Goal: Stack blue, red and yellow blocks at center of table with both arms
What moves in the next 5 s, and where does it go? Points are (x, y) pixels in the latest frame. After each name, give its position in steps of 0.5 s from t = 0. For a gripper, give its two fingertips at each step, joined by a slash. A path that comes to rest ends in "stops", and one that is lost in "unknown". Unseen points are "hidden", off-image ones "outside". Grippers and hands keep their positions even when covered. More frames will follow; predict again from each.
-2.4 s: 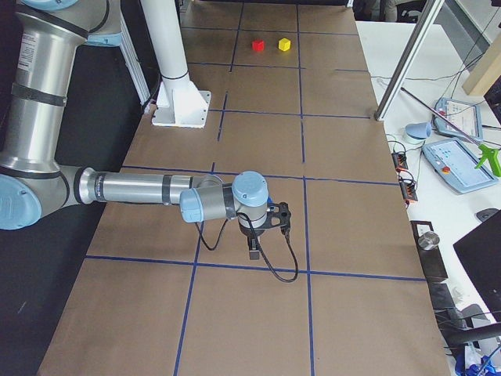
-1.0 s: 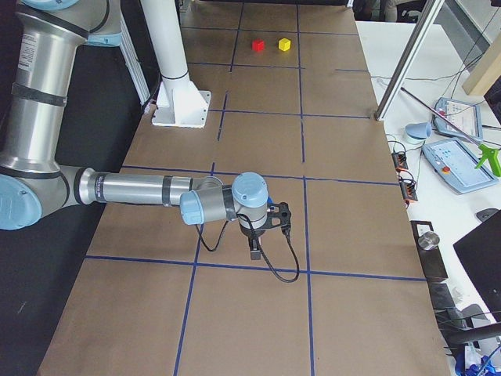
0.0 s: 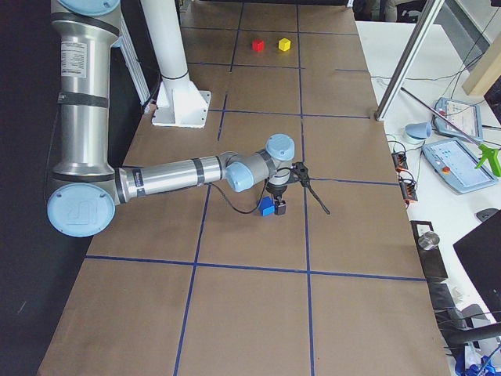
blue block: (265, 207) (265, 207) (266, 205) (269, 199) (271, 193) (277, 166) (283, 131) (283, 113) (280, 109) stops
robot's right gripper: (270, 193)/(277, 214) (265, 190)/(273, 208) (262, 193)/(270, 211) (265, 197)/(272, 212) (267, 195)/(272, 205) (280, 155)/(282, 165) (286, 119)/(285, 128) (287, 106)/(285, 114) (283, 103)/(281, 111) (281, 103)/(280, 112) (283, 94)/(283, 107)

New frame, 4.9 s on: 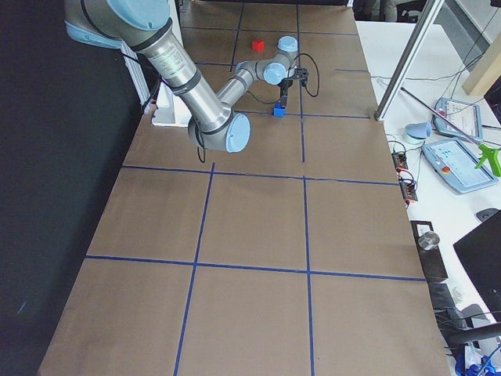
red block: (258, 45) (258, 45) (258, 45) (258, 45) (258, 45) (258, 45) (259, 46) (262, 47) (268, 52) hidden hidden
robot's left gripper: outside (279, 8)/(273, 13) (274, 26)/(265, 31) (264, 36)/(256, 41) (261, 40)/(253, 46) (259, 43)/(251, 48) (258, 46)/(252, 49) (262, 47)/(257, 50) (273, 57)/(270, 61) (273, 74)/(271, 79) (276, 92)/(274, 99)
robot's right gripper: (282, 96)/(282, 109) (285, 94)/(284, 109) (280, 104)/(279, 120) (280, 106)/(278, 123) (280, 105)/(279, 122) (280, 105)/(279, 122) (279, 106)/(278, 123) (277, 110)/(276, 127) (276, 123)/(276, 140) (273, 130)/(272, 148) (273, 137)/(273, 156)

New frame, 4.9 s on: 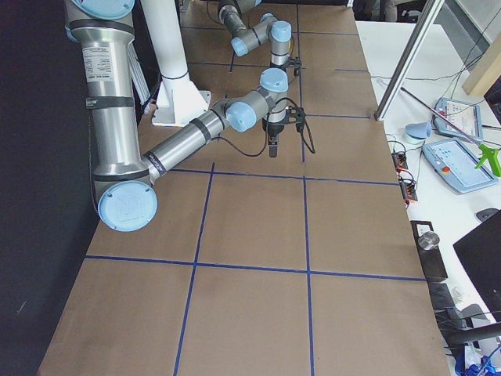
robot's left gripper: (275, 91)/(274, 97) (278, 96)/(275, 103) (279, 99)/(277, 105) (280, 99)/(278, 105) (279, 99)/(278, 105) (280, 98)/(278, 105) (286, 90)/(283, 100) (293, 70)/(290, 79) (299, 47)/(293, 56) (295, 33)/(286, 41) (287, 33)/(279, 40)
robot's right gripper: (273, 137)/(273, 156) (274, 137)/(274, 156) (274, 137)/(274, 155) (274, 136)/(274, 155) (274, 136)/(274, 155) (274, 136)/(274, 155) (274, 136)/(274, 155) (274, 138)/(275, 156) (274, 144)/(275, 163) stops

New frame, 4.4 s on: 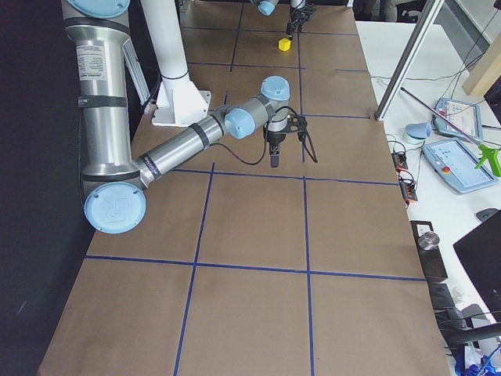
yellow block: (284, 45) (284, 45) (284, 45) (284, 45) (284, 45) (284, 45) (288, 48) (292, 56) (285, 68) (279, 80) (273, 91)
robot's left gripper: (297, 34)/(288, 41) (287, 32)/(279, 39) (288, 37)/(280, 43) (288, 40)/(280, 45) (286, 42)/(278, 47) (284, 45)/(276, 50) (284, 49)/(279, 52) (292, 59)/(289, 61) (284, 77)/(282, 80) (275, 87)/(273, 93) (276, 91)/(274, 97)
robot's right gripper: (274, 147)/(275, 166) (274, 147)/(275, 167) (275, 148)/(275, 167) (275, 146)/(275, 165) (275, 146)/(276, 165) (275, 146)/(276, 165) (275, 146)/(276, 165) (277, 148)/(277, 167) (284, 160)/(283, 180) (287, 170)/(287, 192) (286, 170)/(286, 192)

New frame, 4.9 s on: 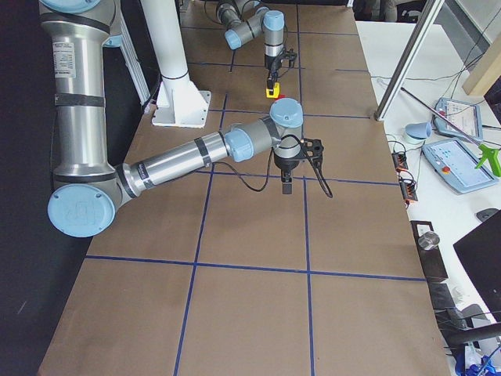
robot's left gripper: (275, 91)/(273, 97) (279, 90)/(278, 96) (280, 91)/(279, 97) (280, 91)/(279, 97) (280, 91)/(279, 97) (281, 89)/(278, 98) (286, 77)/(284, 87) (291, 46)/(289, 53) (289, 16)/(284, 22) outside/(280, 0) outside
robot's right gripper: (286, 170)/(286, 192) (284, 170)/(284, 192) (284, 169)/(284, 191) (284, 169)/(284, 191) (284, 169)/(284, 191) (283, 168)/(283, 190) (284, 168)/(283, 190) (285, 172)/(285, 194) (289, 189)/(292, 212) (286, 212)/(291, 238) (269, 219)/(273, 245)

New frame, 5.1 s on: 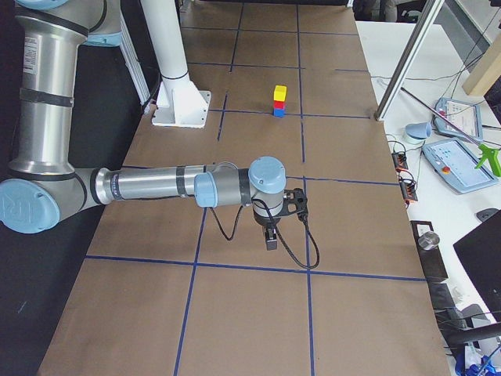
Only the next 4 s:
robot's right gripper: (266, 218)/(271, 244) (266, 221)/(270, 247) (269, 227)/(273, 253) (270, 226)/(274, 253) (270, 225)/(274, 252) (271, 226)/(275, 252) (276, 224)/(280, 251) (282, 225)/(285, 252) (280, 232)/(287, 258)

